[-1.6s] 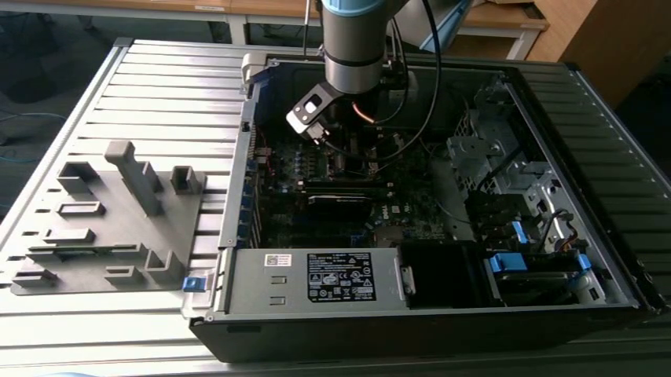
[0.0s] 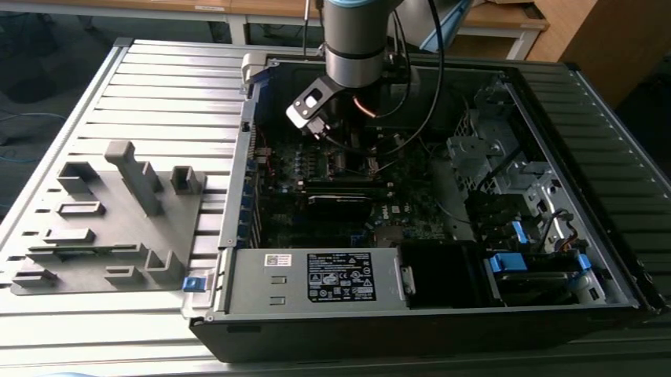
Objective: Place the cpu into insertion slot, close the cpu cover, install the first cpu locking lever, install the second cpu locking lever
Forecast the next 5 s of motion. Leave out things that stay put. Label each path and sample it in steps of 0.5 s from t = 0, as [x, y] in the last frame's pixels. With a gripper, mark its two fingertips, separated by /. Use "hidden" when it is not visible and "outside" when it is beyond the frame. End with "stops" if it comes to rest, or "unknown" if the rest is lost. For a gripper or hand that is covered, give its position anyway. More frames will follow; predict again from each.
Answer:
gripper: [355, 168]/[352, 144] [355, 163]/[353, 139] [356, 162]/[353, 138] [356, 161]/[353, 137] [356, 161]/[353, 137] [356, 160]/[353, 139] [355, 156]/[354, 145] [355, 152]/[354, 148] stops

